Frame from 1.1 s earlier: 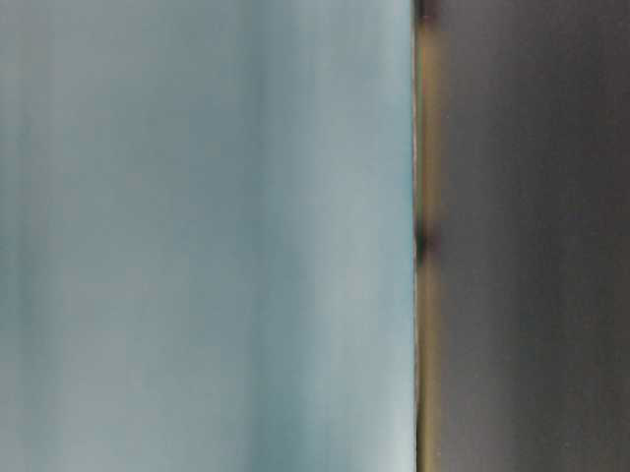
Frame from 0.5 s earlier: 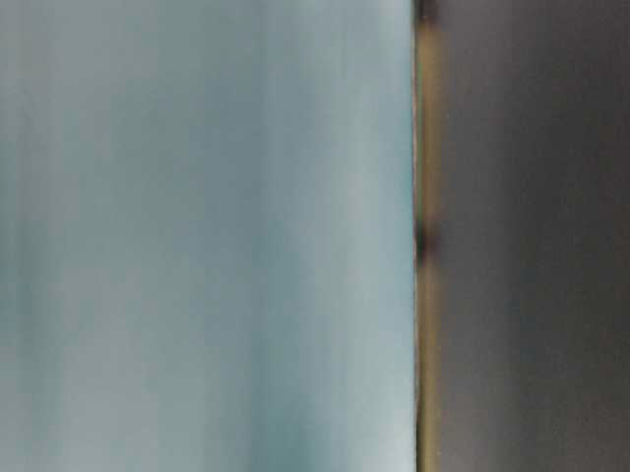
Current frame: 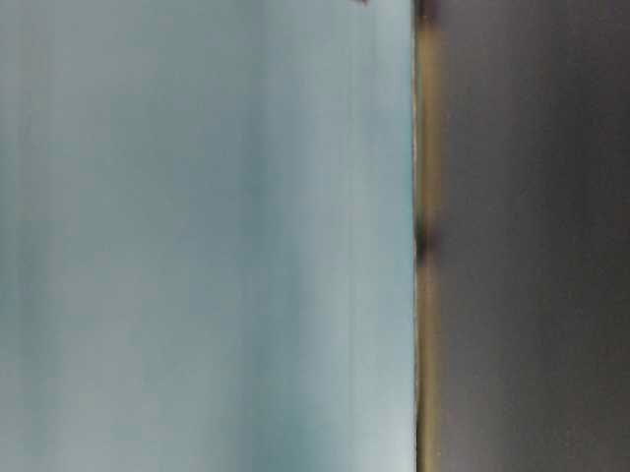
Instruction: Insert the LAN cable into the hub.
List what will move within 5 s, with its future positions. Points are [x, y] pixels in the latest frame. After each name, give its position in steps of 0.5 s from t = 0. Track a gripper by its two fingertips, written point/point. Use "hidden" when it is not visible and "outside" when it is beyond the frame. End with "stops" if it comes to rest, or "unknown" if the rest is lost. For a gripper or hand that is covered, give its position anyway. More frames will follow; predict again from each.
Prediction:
grey USB hub: hidden hidden hidden hidden hidden hidden hidden [540, 410] [535, 406] [530, 401] [512, 390]
left gripper: outside [534, 448]/[557, 470] [561, 441]/[581, 461] [607, 429]/[623, 444] [624, 416]/[628, 434] [626, 414]/[628, 436] [580, 416]/[600, 439] [518, 416]/[561, 440] [516, 413]/[557, 436] [512, 409]/[552, 431] [490, 400]/[527, 426]
right gripper: [363, 3]/[368, 0] [386, 29]/[396, 15] [401, 35]/[413, 18] [409, 28]/[422, 13] [418, 30]/[431, 13] [421, 34]/[434, 16] [492, 71]/[518, 55] [595, 123]/[628, 107] [628, 141]/[628, 113] [628, 141]/[628, 123] [612, 170]/[623, 164]

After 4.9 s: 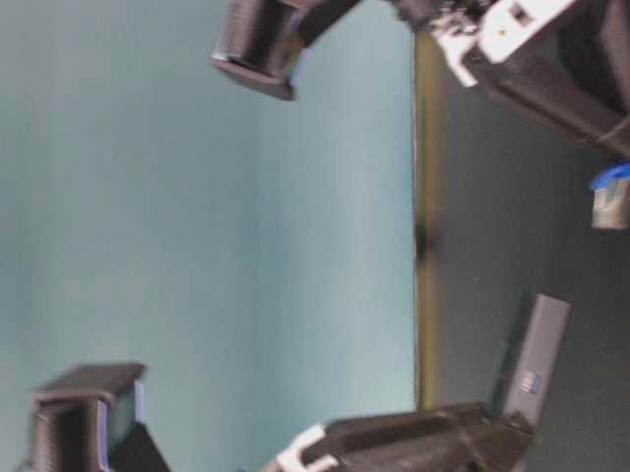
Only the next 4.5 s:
grey USB hub: [519, 395] [489, 369] [498, 378] [502, 372] [504, 365] [513, 363] [535, 368] [540, 352] hidden hidden
blue LAN cable: [617, 177] [591, 147] [588, 148] [588, 156] [602, 175] [596, 181] [573, 141] [588, 128] hidden hidden
left gripper: [494, 407]/[532, 433] [474, 374]/[511, 403] [482, 381]/[520, 413] [490, 372]/[527, 404] [495, 358]/[530, 392] [506, 347]/[543, 380] [521, 351]/[559, 380] [539, 341]/[576, 367] [569, 357]/[610, 390] [586, 366]/[628, 403]
right gripper: [622, 160]/[628, 155] [575, 204]/[600, 196] [573, 208]/[597, 203] [574, 214]/[597, 208] [590, 219]/[613, 212] [589, 226]/[612, 219] [566, 217]/[589, 210] [570, 172]/[599, 160] [550, 120]/[591, 97] [538, 89]/[586, 61]

